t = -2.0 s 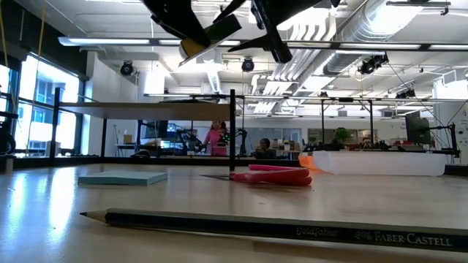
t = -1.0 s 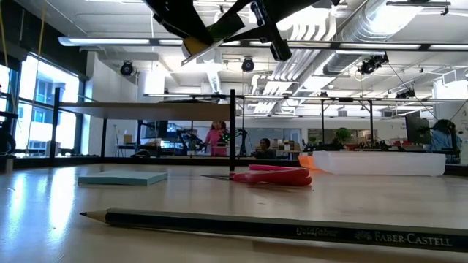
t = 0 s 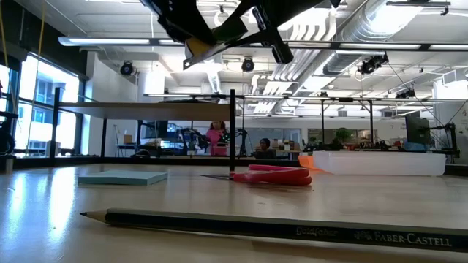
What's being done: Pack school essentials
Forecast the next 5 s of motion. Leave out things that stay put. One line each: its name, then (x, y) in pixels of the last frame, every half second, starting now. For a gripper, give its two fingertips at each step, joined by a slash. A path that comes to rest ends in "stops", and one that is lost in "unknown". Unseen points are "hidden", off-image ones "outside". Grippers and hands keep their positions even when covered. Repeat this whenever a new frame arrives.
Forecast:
yellow and green crayon box: (216, 40) (216, 40) (216, 41) (221, 50) (232, 59) (260, 56) (295, 54) (345, 59) (349, 76) (351, 101) (354, 120)
robot's left gripper: (213, 51)/(216, 44) (213, 51)/(217, 44) (214, 50)/(218, 43) (213, 50)/(220, 41) (213, 50)/(220, 41) (214, 49)/(222, 39) (215, 48)/(223, 38) (215, 49)/(223, 38) (215, 49)/(223, 38) (220, 43)/(229, 30) (222, 39)/(232, 25)
robot's right gripper: (219, 32)/(226, 47) (219, 33)/(226, 47) (219, 33)/(226, 47) (219, 34)/(226, 48) (228, 46)/(236, 59) (253, 45)/(261, 56) (293, 34)/(300, 42) (345, 41)/(352, 48) (347, 61)/(353, 72) (350, 89)/(357, 99) (353, 107)/(362, 116)

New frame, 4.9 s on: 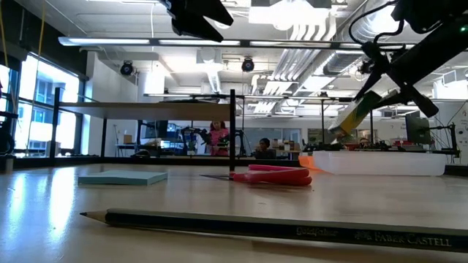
yellow and green crayon box: (355, 115) (351, 131) (350, 139) (350, 144) (357, 151) (371, 166) stops
robot's right gripper: (353, 101)/(362, 110) (348, 117)/(358, 125) (344, 123)/(355, 131) (345, 125)/(355, 133) (347, 127)/(366, 139) (363, 117)/(383, 125) (344, 76)/(360, 88) (358, 66)/(379, 83) (356, 35)/(383, 60) (415, 9)/(452, 29) outside

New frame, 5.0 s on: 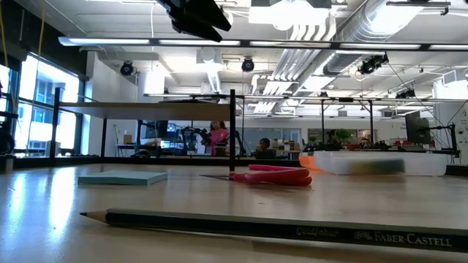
small pale green eraser: hidden hidden hidden hidden hidden hidden hidden hidden hidden (372, 88) (387, 110)
robot's left gripper: (221, 39)/(230, 30) (221, 39)/(230, 30) (221, 39)/(230, 30) (221, 39)/(230, 30) (221, 39)/(230, 30) (221, 39)/(230, 30) (219, 39)/(229, 33) (213, 37)/(224, 40) (205, 34)/(218, 41) stops
robot's right gripper: outside outside outside outside outside outside outside outside (377, 93)/(386, 97) (363, 75)/(370, 77) (370, 79)/(375, 79)

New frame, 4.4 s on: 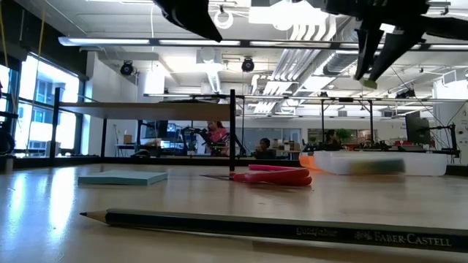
small pale green eraser: (369, 83) (384, 105) (399, 128) (411, 146) (412, 148) hidden hidden hidden hidden hidden hidden
robot's left gripper: (209, 35)/(221, 40) (209, 35)/(220, 41) (207, 37)/(219, 43) (207, 38)/(220, 42) (213, 40)/(225, 37) (215, 36)/(228, 32) (214, 38)/(229, 30) (213, 46)/(226, 35) (214, 42)/(215, 17) (218, 3)/outside outside
robot's right gripper: (361, 80)/(368, 81) (369, 74)/(374, 74) (387, 118)/(392, 118) (404, 145)/(410, 145) (398, 147)/(413, 147) (373, 124)/(390, 124) (355, 86)/(369, 86) (347, 68)/(360, 69) (340, 67)/(354, 72) (307, 29)/(319, 42) outside/(298, 6)

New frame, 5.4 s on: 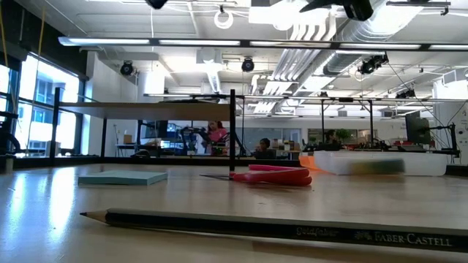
dark pencil with pink eraser cap: (292, 228) (292, 228) (292, 228) (292, 228) (292, 228) (292, 228) (292, 228) (292, 227) (292, 220) (288, 211) (288, 202)
robot's left gripper: outside (186, 81)/(139, 28) (157, 130)/(69, 106) (158, 164)/(84, 172) (146, 212)/(76, 244) (141, 217)/(91, 237) (126, 220)/(80, 241) (117, 226)/(89, 240) (100, 232)/(99, 233) (128, 222)/(128, 222) (170, 211)/(170, 211)
robot's right gripper: outside/(299, 11) outside/(304, 17) (296, 2)/(307, 21) (298, 6)/(309, 24) (299, 8)/(311, 25) (299, 8)/(310, 26) (299, 8)/(310, 26) (299, 8)/(310, 26) (299, 9)/(310, 26) (302, 3)/(313, 22) outside/(352, 18)

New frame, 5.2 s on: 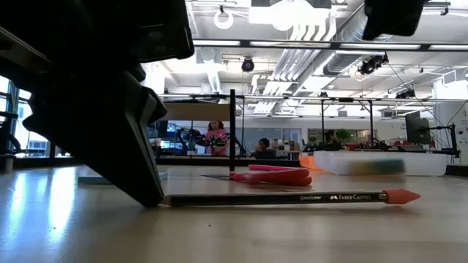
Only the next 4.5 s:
dark pencil with pink eraser cap: (288, 198) (288, 198) (288, 197) (287, 197) (286, 196) (285, 195) (285, 195) (312, 189) (350, 159) (352, 102)
robot's left gripper: (169, 212)/(169, 212) (167, 213)/(167, 213) (167, 213)/(167, 213) (169, 213)/(169, 213) (175, 210)/(175, 211) (176, 211)/(176, 211) (179, 205)/(175, 210) (174, 206)/(172, 202) (176, 195)/(175, 190) (218, 131)/(220, 121)
robot's right gripper: (372, 9)/(369, 40) (403, 71)/(367, 98) (407, 173)/(371, 173) (409, 211)/(375, 201) (398, 209)/(388, 206) (403, 210)/(400, 210) (405, 211)/(403, 211) (427, 193)/(424, 193) outside (438, 105)/(437, 106)

